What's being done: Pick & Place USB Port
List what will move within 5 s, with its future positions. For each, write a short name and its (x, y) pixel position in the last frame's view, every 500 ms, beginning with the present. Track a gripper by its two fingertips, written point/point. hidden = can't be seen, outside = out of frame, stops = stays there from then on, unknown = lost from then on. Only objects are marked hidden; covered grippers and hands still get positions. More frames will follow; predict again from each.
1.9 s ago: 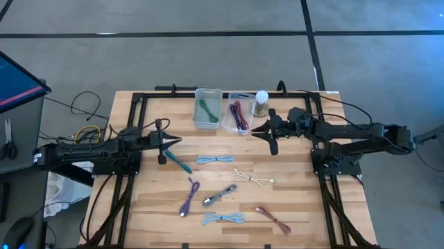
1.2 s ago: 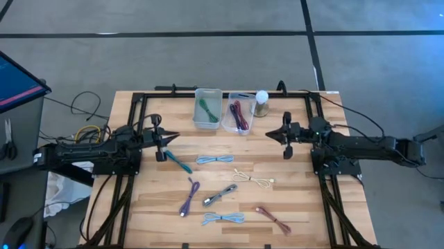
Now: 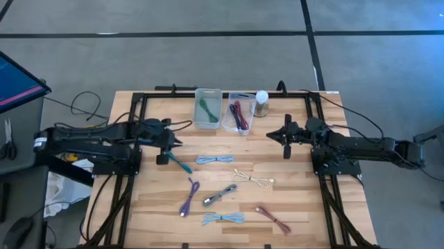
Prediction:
teal USB cable: (178, 161) (178, 161) (178, 161) (178, 161) (178, 161) (183, 157) (193, 149) (203, 138) (219, 118) (234, 106) (239, 106)
robot's left gripper: (182, 144)/(182, 146) (177, 153)/(176, 156) (178, 156)/(175, 161) (176, 157)/(173, 165) (177, 158)/(175, 164) (176, 161)/(175, 164) (188, 157)/(188, 157) (202, 137)/(202, 137) (218, 122)/(218, 122) (235, 107)/(235, 107) (238, 108)/(238, 108)

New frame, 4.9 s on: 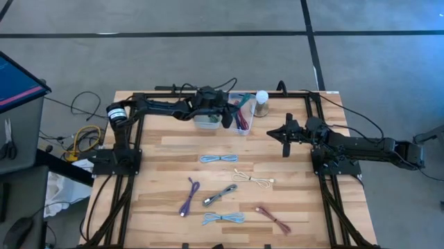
robot's left gripper: (238, 108)/(238, 109) (238, 111)/(238, 112) (237, 109)/(239, 111) (238, 106)/(239, 110) (216, 121)/(216, 125) (219, 136)/(218, 143) (216, 146)/(214, 153) (216, 152)/(214, 159) (213, 155)/(212, 162) (214, 157)/(214, 159) (216, 153)/(216, 153)

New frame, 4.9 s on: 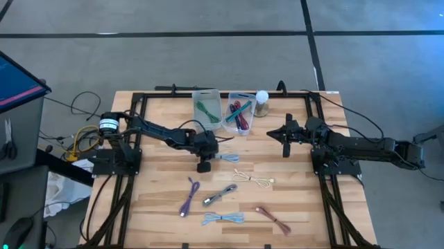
light blue USB cable: (221, 157) (217, 124) (213, 98) (210, 103) (210, 103) (207, 109) stops
robot's left gripper: (215, 156)/(215, 156) (216, 126)/(216, 126) (206, 100)/(206, 100) (205, 109)/(206, 109) (205, 107)/(207, 109) (207, 103)/(209, 106) (221, 130)/(220, 135) (209, 131)/(209, 135) (195, 128)/(196, 132) stops
robot's right gripper: (266, 133)/(266, 133) (266, 133)/(266, 133) (266, 133)/(266, 133) (266, 133)/(266, 133) (266, 133)/(266, 133) (266, 134)/(266, 134) (266, 134)/(266, 134) (268, 140)/(268, 140) (269, 130)/(269, 129) (261, 145)/(261, 145) (263, 174)/(262, 170)

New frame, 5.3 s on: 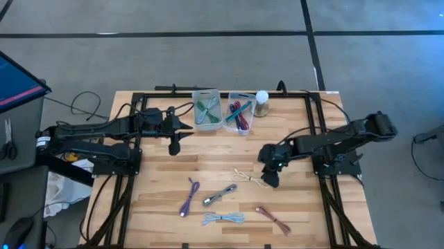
white USB cable: (253, 179) (253, 179) (252, 177) (248, 168) (239, 153) (227, 140) (226, 138) (226, 136) (222, 137) (216, 140) (216, 138)
robot's left gripper: (193, 128)/(193, 133) (193, 129)/(193, 133) (192, 130)/(192, 134) (192, 130)/(192, 134) (192, 130)/(192, 134) (196, 126)/(197, 131) (209, 132)/(209, 139) (212, 131)/(211, 140) stops
robot's right gripper: (261, 179)/(262, 174) (255, 183)/(257, 179) (255, 177)/(256, 176) (251, 170)/(251, 170) (235, 150)/(235, 150) (226, 140)/(226, 140) (224, 138)/(224, 138) (224, 135)/(224, 135) (222, 135)/(222, 135) (209, 139)/(209, 139) (212, 138)/(212, 137)

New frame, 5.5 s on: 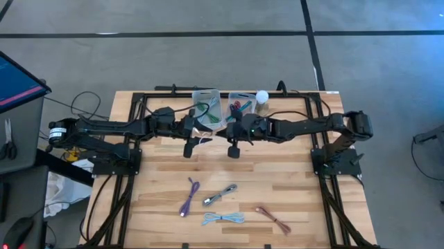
white USB cable: (216, 136) (216, 135) (215, 132) (208, 119) (202, 105) (201, 107) (205, 113) (205, 114) (201, 112) stops
robot's left gripper: (213, 131)/(212, 139) (212, 135)/(212, 135) (212, 133)/(212, 134) (207, 115)/(207, 116) (196, 98)/(196, 98) (200, 107)/(200, 107) (206, 111)/(206, 111) (207, 112)/(207, 113) (200, 105)/(203, 109) (194, 101)/(198, 107) (192, 98)/(197, 105)
robot's right gripper: (216, 133)/(216, 133) (217, 133)/(217, 133) (222, 135)/(222, 133) (243, 135)/(243, 131) (251, 139)/(251, 135) stops

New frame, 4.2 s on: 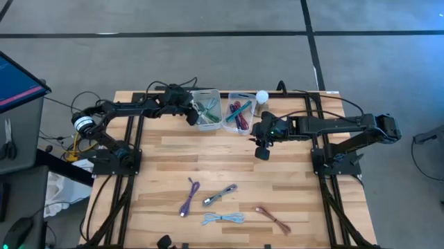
robot's left gripper: (195, 106)/(199, 111) (192, 100)/(197, 107) (194, 94)/(199, 102) (203, 100)/(207, 108) (201, 110)/(203, 118) (187, 138)/(188, 143) (193, 160)/(193, 165) (193, 167)/(195, 171) (186, 174)/(189, 177) (191, 174)/(194, 177) (193, 186)/(195, 190)
robot's right gripper: (249, 138)/(250, 134) (249, 138)/(250, 134) (250, 135)/(251, 131) (250, 134)/(251, 130) (252, 135)/(253, 131) (263, 130)/(264, 126) (274, 117)/(276, 113) (276, 113)/(278, 109) stops

